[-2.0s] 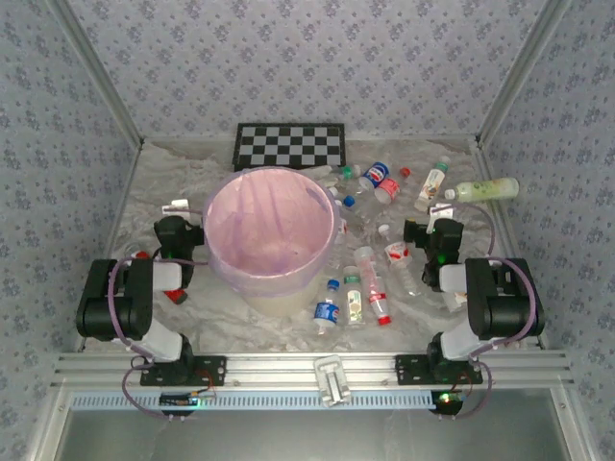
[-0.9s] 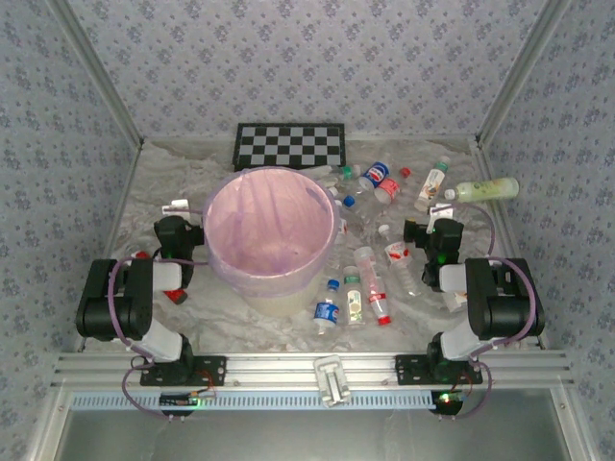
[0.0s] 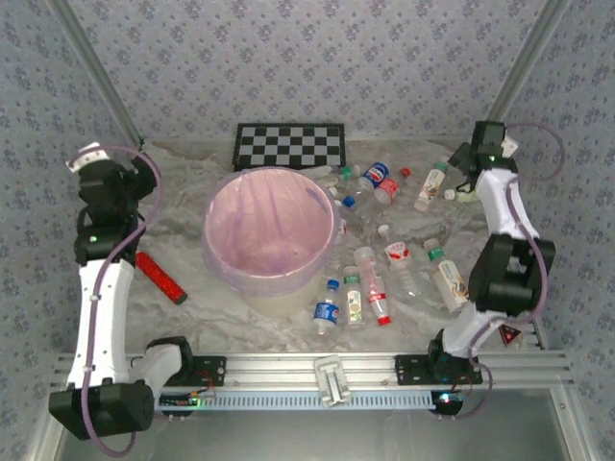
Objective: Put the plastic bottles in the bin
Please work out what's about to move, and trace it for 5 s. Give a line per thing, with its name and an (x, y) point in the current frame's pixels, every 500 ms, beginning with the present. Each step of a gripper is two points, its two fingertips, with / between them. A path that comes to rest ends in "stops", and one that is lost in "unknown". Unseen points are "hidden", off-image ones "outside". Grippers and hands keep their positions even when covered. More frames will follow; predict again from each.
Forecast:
bin with pink liner: (272, 239) (272, 239) (272, 239) (272, 239) (272, 239) (272, 239) (272, 239) (266, 235) (266, 232) (265, 228) (264, 225)
yellow-green label bottle: (485, 190) (485, 190) (483, 189) (482, 188) (451, 172) (379, 131) (273, 186) (262, 220) (262, 228) (262, 235) (262, 243)
robot's left gripper: (104, 182)/(138, 161) (193, 177)/(223, 172) (208, 194)/(232, 193) (210, 196)/(234, 195) (217, 196)/(239, 196) (213, 194)/(236, 194) (209, 206)/(224, 204) (212, 204)/(215, 203) (212, 203)/(215, 203) (216, 199)/(219, 199) (211, 191)/(214, 191)
robot's right gripper: (465, 161)/(493, 182) (476, 168)/(492, 189) (475, 170)/(489, 188) (468, 187)/(480, 203) (468, 170)/(481, 181) (365, 140)/(382, 143) (271, 210)/(286, 201) (266, 245)/(280, 234) (265, 266)/(285, 251) (254, 235)/(283, 214) (375, 154)/(416, 143)

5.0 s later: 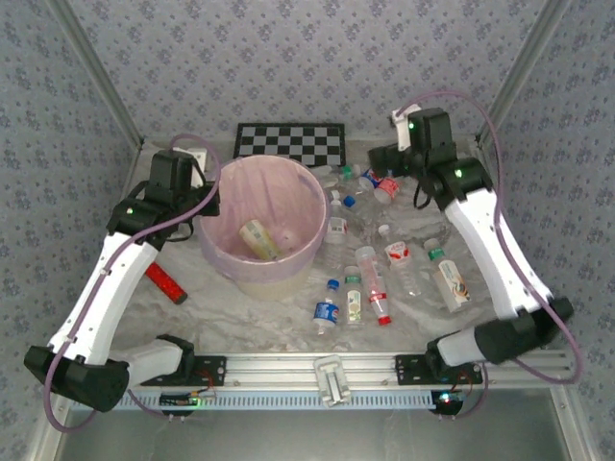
tea bottle with green neck band: hidden hidden (436, 183) (439, 169) (443, 150) (408, 160) (347, 189) (287, 218) (271, 243) (265, 246) (260, 249)
robot's right gripper: (378, 154)/(418, 143) (433, 174)/(465, 169) (419, 174)/(447, 170) (424, 179)/(442, 177) (440, 162)/(456, 162) (364, 136)/(381, 133) (261, 194)/(274, 182) (263, 223)/(276, 212) (264, 250)/(277, 240) (250, 239)/(278, 217) (287, 186)/(321, 161)

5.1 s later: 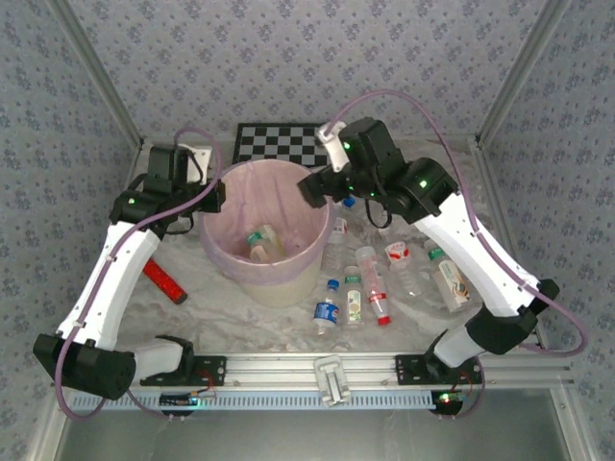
tea bottle with green neck band: (447, 277) (448, 277) (442, 276) (434, 273) (437, 272) (445, 277) (447, 278) (446, 273) (445, 265) (444, 261) (442, 261)
robot's right gripper: (306, 183)/(343, 161) (425, 255)/(464, 253) (428, 268)/(465, 274) (424, 268)/(451, 274) (414, 225)/(439, 231) (416, 254)/(450, 262) (461, 230)/(489, 258) (458, 245)/(464, 280) (456, 234)/(460, 268) (454, 231)/(460, 267) (442, 244)/(446, 278)

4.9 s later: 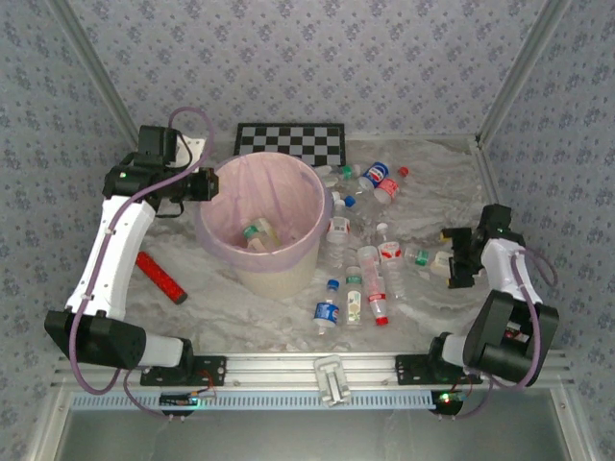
tea bottle with green neck band: (443, 262) (436, 256) (450, 237) (422, 169) (376, 163) (319, 198) (275, 227) (280, 231) stops
robot's right gripper: (443, 243)/(447, 277) (440, 245)/(445, 273) (454, 226)/(459, 243) (451, 168)/(457, 184) (321, 133)/(334, 136) (258, 204)/(272, 196) (257, 237)/(281, 222) (250, 222)/(283, 202) (302, 177)/(336, 166) (376, 226)/(410, 224) (381, 260)/(410, 260)

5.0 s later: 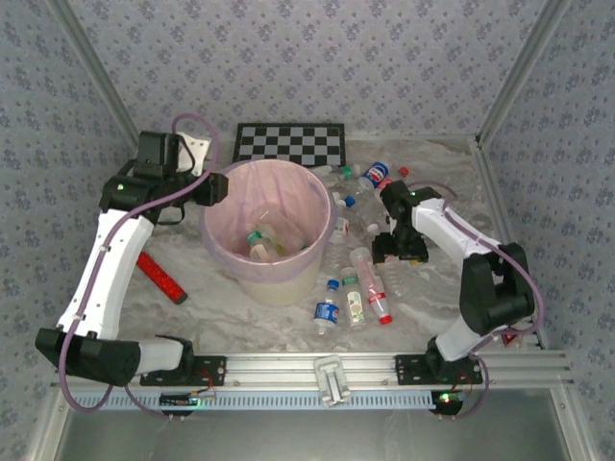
bin with pink liner: (269, 230) (269, 230) (269, 230) (268, 230) (268, 230) (268, 231) (266, 231) (257, 227) (246, 222) (235, 218) (225, 217)
tea bottle with green neck band: (258, 249) (258, 249) (258, 249) (258, 249) (258, 249) (258, 249) (256, 250) (246, 247) (236, 243) (225, 240) (216, 238)
tea bottle with green neck band: (280, 230) (280, 230) (280, 230) (280, 230) (280, 230) (280, 231) (282, 232) (273, 228) (263, 223) (252, 219) (242, 218)
white-capped bottle with red and white label: (387, 260) (403, 262) (410, 218) (371, 161) (301, 171) (269, 206) (273, 224) (262, 225) (249, 223) (235, 221) (224, 221)
robot's left gripper: (210, 183)/(224, 185) (211, 188)/(226, 190) (213, 190)/(224, 191) (219, 190)/(221, 190) (220, 189)/(222, 189) (221, 189)/(222, 189) (220, 188)/(221, 189) (220, 189)/(222, 189) (220, 189)/(221, 189) (185, 187)/(186, 187) (166, 191)/(167, 191)
robot's right gripper: (381, 263)/(410, 262) (391, 267)/(415, 271) (400, 231)/(417, 238) (363, 161)/(375, 165) (285, 180)/(298, 178) (264, 229)/(277, 222) (267, 250)/(281, 243) (254, 242)/(281, 229) (261, 187)/(293, 167) (316, 166)/(353, 158) (324, 186)/(360, 180)

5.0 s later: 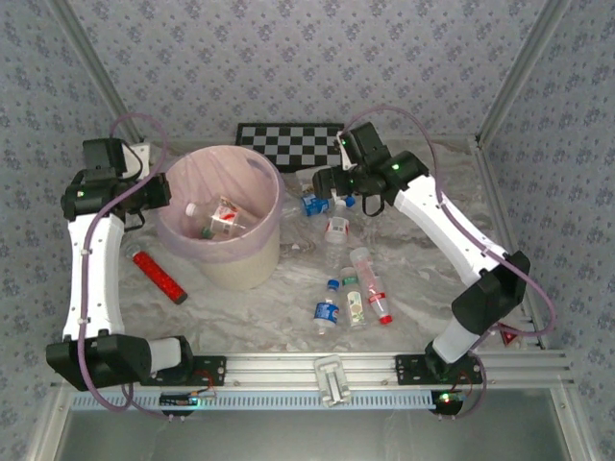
bin with pink liner: (224, 216) (246, 228) (266, 232) (271, 230) (276, 228) stops
tea bottle with green neck band: (214, 237) (237, 247) (258, 251) (261, 249) (265, 246) (265, 245) (265, 245) hidden hidden hidden hidden
tea bottle with green neck band: (240, 217) (265, 226) (287, 230) (291, 229) (296, 227) stops
white-capped bottle with red and white label: (222, 220) (246, 229) (268, 233) (273, 231) (278, 230) (280, 230) stops
slim clear bottle with red cap: (371, 283) (371, 283) (371, 283) (392, 283) (400, 283) (380, 236) (355, 178) (319, 186) (281, 212) (258, 228) (256, 231)
robot's left gripper: (165, 191)/(166, 191) (194, 189)/(196, 189) (221, 186)/(223, 186) (226, 184)/(227, 184) (233, 181)/(234, 181) stops
robot's right gripper: (322, 185)/(358, 179) (357, 266)/(381, 262) (368, 277)/(387, 277) (384, 273)/(402, 276) (388, 280)/(412, 286) (396, 255)/(414, 259) (361, 173)/(376, 177) (279, 195)/(295, 192) (265, 228)/(281, 222) (252, 239)/(277, 231) (261, 216)/(295, 204)

